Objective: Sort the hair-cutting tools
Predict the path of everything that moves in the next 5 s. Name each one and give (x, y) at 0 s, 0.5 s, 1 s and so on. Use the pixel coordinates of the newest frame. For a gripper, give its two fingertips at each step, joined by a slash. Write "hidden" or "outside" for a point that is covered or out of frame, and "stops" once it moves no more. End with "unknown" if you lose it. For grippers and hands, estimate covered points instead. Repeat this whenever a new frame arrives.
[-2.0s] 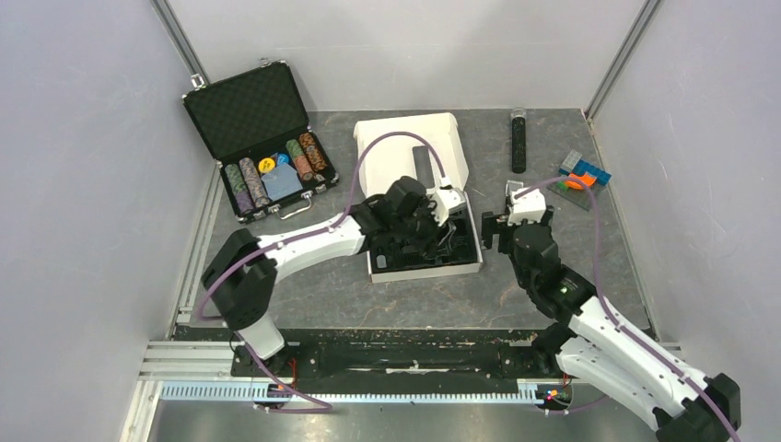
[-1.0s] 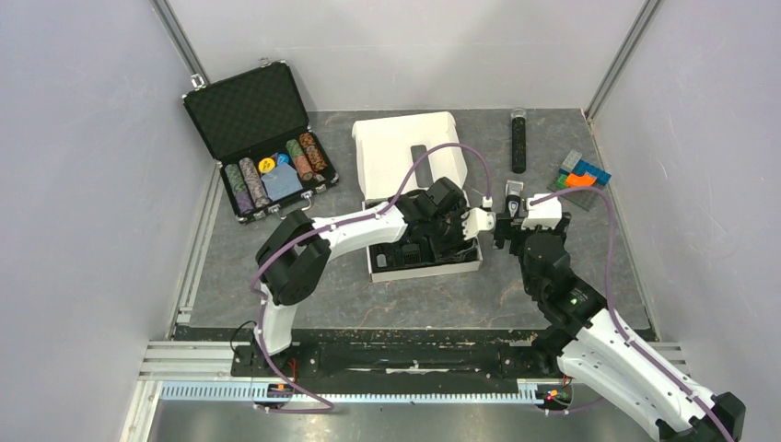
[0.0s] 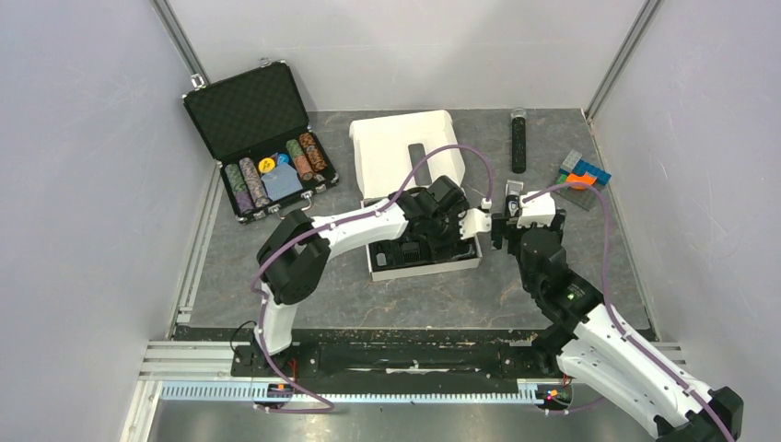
robot's left gripper: (452, 232)/(455, 260) (398, 202)/(423, 222) (320, 215)/(353, 217) (304, 215)/(338, 217) (301, 214)/(335, 216) (295, 199)/(331, 200) (291, 176)/(328, 171) (283, 183)/(321, 178) stops
robot's right gripper: (495, 221)/(535, 217) (467, 238)/(499, 225) (457, 244)/(476, 235) (457, 248)/(466, 243) (455, 247)/(464, 242) (471, 210)/(508, 203) (512, 232)/(550, 236) (530, 253)/(552, 260) (536, 257)/(542, 259) (525, 224)/(530, 225) (450, 202)/(456, 201)

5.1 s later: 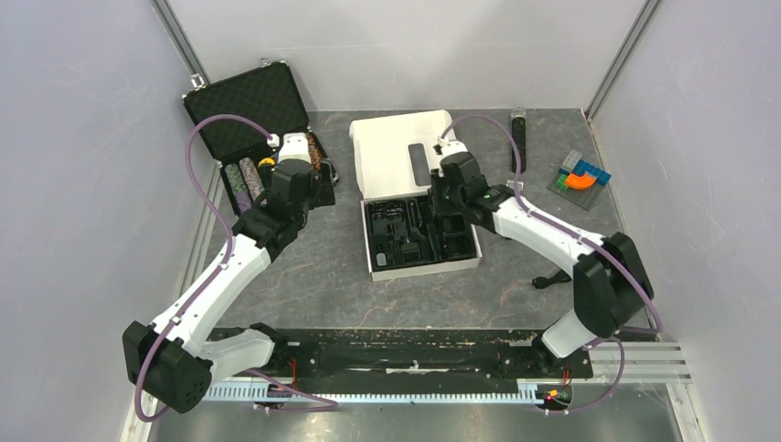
robot's right gripper: (432, 200)/(438, 200) (418, 211)/(423, 211) (414, 212)/(420, 212) (412, 211)/(420, 211) (415, 210)/(417, 210) (415, 215)/(417, 215) (416, 213)/(419, 212) (471, 201)/(493, 201) (528, 256)/(562, 268) (529, 273)/(556, 290) (540, 271)/(544, 273)

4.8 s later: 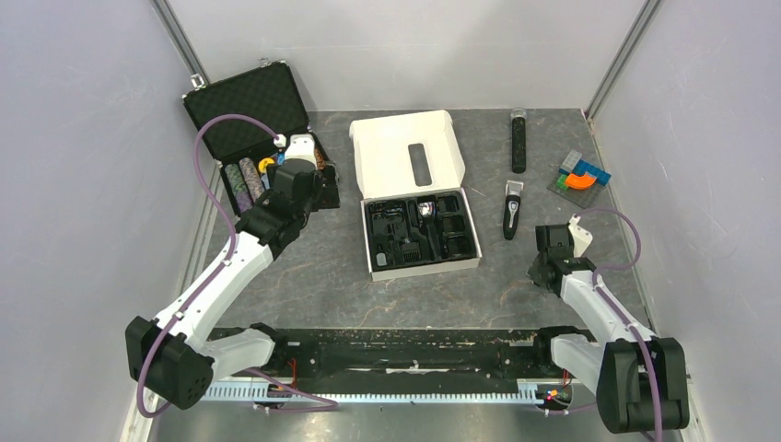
bundled black charging cable: hidden hidden (479, 194) (406, 196) (400, 206) (399, 215) stops
robot's right gripper: (536, 274)/(546, 280) (535, 253)/(539, 255) (467, 215)/(471, 214) (406, 215)/(409, 213) (400, 224)/(405, 222) (399, 226)/(408, 222) (405, 222)/(408, 221) (403, 218)/(405, 218) (398, 215)/(409, 210) (454, 185)/(481, 181) (497, 198)/(524, 198)

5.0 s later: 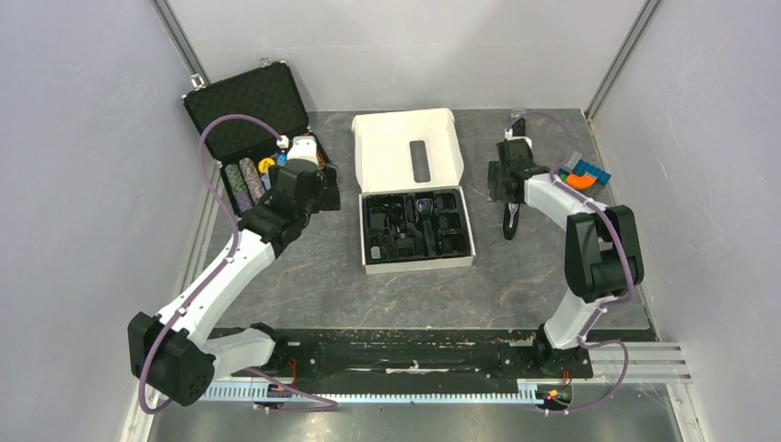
black and silver hair clipper: (512, 209) (512, 209) (509, 214) (461, 211) (434, 228) (431, 231) stops
robot's left gripper: (295, 191)/(332, 190) (297, 193)/(333, 192) (299, 193)/(335, 192) (291, 201)/(327, 198) (281, 219)/(318, 214) (282, 220)/(318, 215) (282, 221)/(318, 215) (282, 221)/(318, 216) (316, 190)/(349, 184) (342, 154)/(369, 143) (361, 162)/(382, 148)
robot's right gripper: (499, 197)/(525, 197) (505, 196)/(524, 198) (504, 196)/(518, 197) (449, 188)/(463, 187) (424, 203)/(438, 201) (422, 212)/(436, 211) (417, 212)/(437, 210) (429, 214)/(442, 211) (455, 165)/(482, 165) (449, 143)/(475, 148) (437, 148)/(457, 155)

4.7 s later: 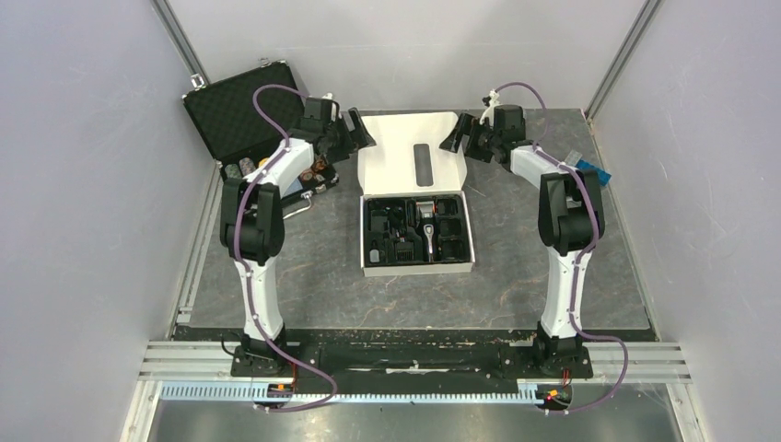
white clipper kit box with hinged lid: (415, 193) (417, 191) (417, 188) (417, 192) (417, 201) (416, 210) (415, 218) stops
robot's left gripper: (350, 155)/(374, 143) (367, 158)/(387, 143) (367, 147)/(385, 134) (365, 143)/(382, 134) (364, 154)/(380, 150) (362, 170)/(380, 165) (360, 192)/(381, 188) (358, 213)/(379, 209) (353, 225)/(373, 221) (333, 212)/(354, 207) (332, 182)/(356, 169)
robot's right gripper: (442, 146)/(465, 152) (435, 145)/(455, 152) (439, 135)/(459, 139) (442, 134)/(463, 135) (442, 154)/(463, 152) (442, 169)/(467, 167) (442, 192)/(469, 189) (440, 214)/(466, 211) (443, 229)/(469, 225) (457, 238)/(485, 232) (455, 187)/(486, 178)

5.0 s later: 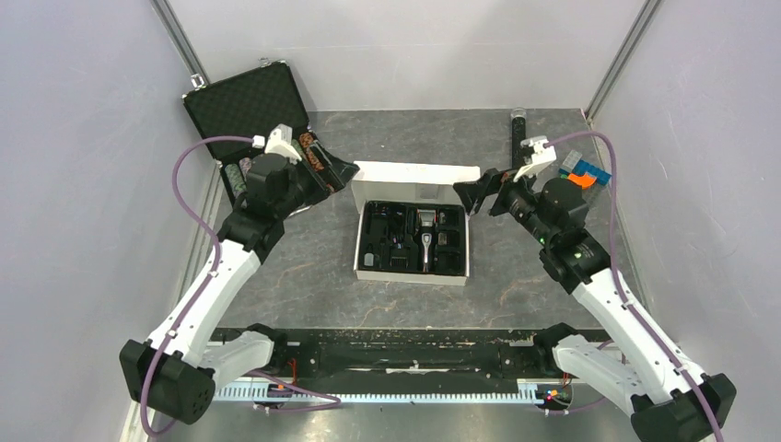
white clipper kit box with hinged lid: (415, 222) (415, 222) (415, 222) (414, 225) (414, 229) (414, 238) (413, 241) (412, 241) (412, 241) (414, 239) (410, 227)
robot's left gripper: (332, 180)/(356, 166) (342, 182)/(366, 168) (352, 184)/(375, 170) (359, 186)/(381, 172) (358, 197)/(379, 182) (354, 213)/(376, 199) (337, 263)/(360, 250) (330, 276)/(355, 263) (335, 273)/(359, 261) (348, 276)/(368, 261) (358, 264)/(375, 248)
robot's right gripper: (455, 183)/(487, 175) (452, 172)/(483, 172) (452, 179)/(482, 183) (447, 180)/(474, 183) (448, 191)/(474, 194) (450, 208)/(477, 210) (455, 246)/(482, 245) (461, 255)/(489, 250) (455, 265)/(482, 261) (449, 273)/(473, 270) (442, 264)/(465, 261)

